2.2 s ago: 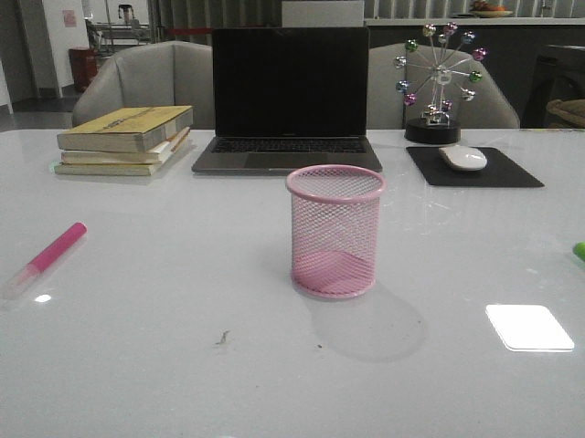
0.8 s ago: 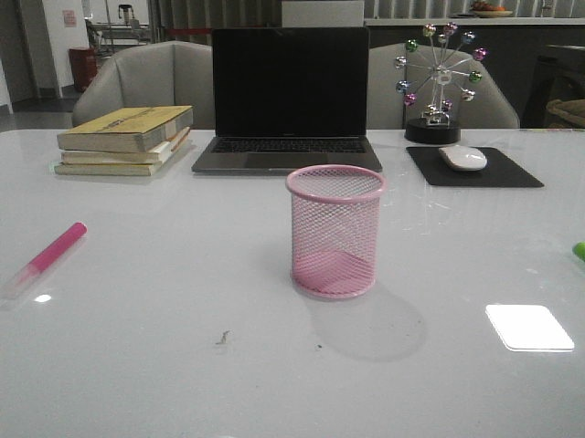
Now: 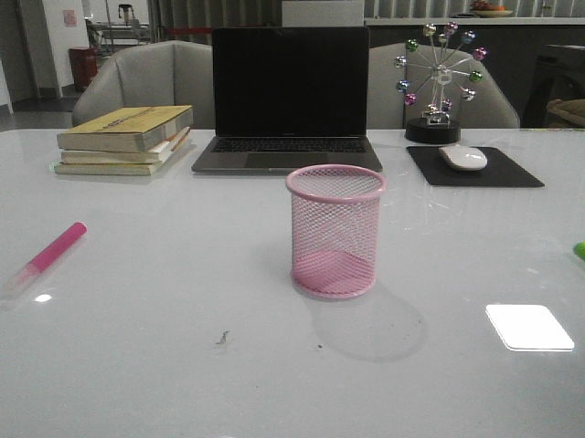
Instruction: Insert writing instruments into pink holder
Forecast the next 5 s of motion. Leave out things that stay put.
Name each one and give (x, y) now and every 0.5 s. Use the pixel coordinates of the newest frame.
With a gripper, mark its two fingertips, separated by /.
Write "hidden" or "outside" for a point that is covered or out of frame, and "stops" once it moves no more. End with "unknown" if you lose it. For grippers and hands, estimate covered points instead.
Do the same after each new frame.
green highlighter pen: (581, 252) (581, 252) (581, 252) (581, 252) (581, 252) hidden hidden (516, 56) (376, 66) (337, 169) (329, 208)
robot's left gripper: outside outside outside outside/(4, 124) outside/(5, 122) outside/(6, 119) outside/(7, 118) stops
robot's right gripper: outside outside outside (571, 254)/outside (564, 261)/outside (578, 263)/outside (563, 163)/outside outside outside (319, 122)/(344, 117) (328, 100)/(373, 92)

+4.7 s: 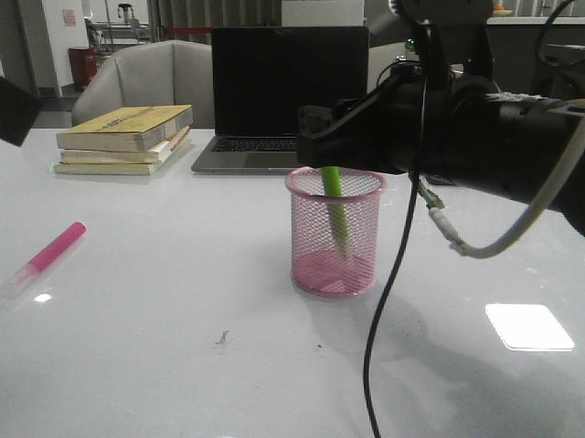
green highlighter pen: (335, 204) (325, 210) stops
pink highlighter pen: (45, 260) (45, 260) (45, 260) (45, 260) (45, 260) (45, 260) (45, 260) (38, 261) (28, 254) (23, 160) (51, 46)
robot's left gripper: outside/(10, 115) outside/(10, 115) outside/(10, 115) outside outside (26, 194)/(77, 196) (52, 229)/(99, 231) (62, 240)/(94, 241) (68, 242)/(85, 243) (60, 126)/(77, 127) outside
robot's right gripper: (313, 123)/(348, 116) (379, 83)/(428, 74) outside outside stops

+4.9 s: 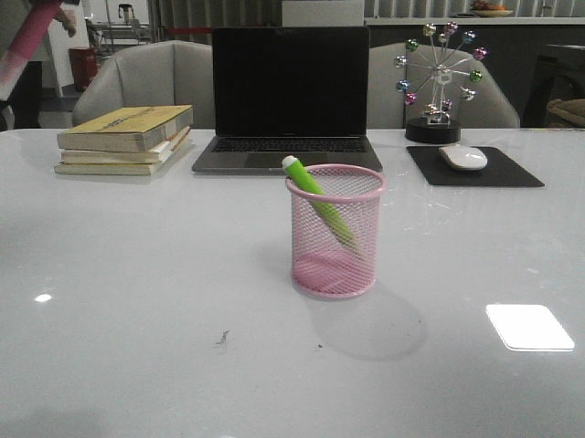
green highlighter pen: (325, 210) (319, 210) (312, 211) (308, 210) stops
pink highlighter pen: (28, 38) (140, 77) (253, 115) (342, 158) (330, 212) stops
pink mesh pen holder: (335, 231) (330, 231) (325, 231) stops
robot's left gripper: outside outside (344, 25)/(366, 27) (354, 115)/(376, 120) (345, 77)/(387, 84) (190, 24)/(231, 23) outside outside outside outside outside

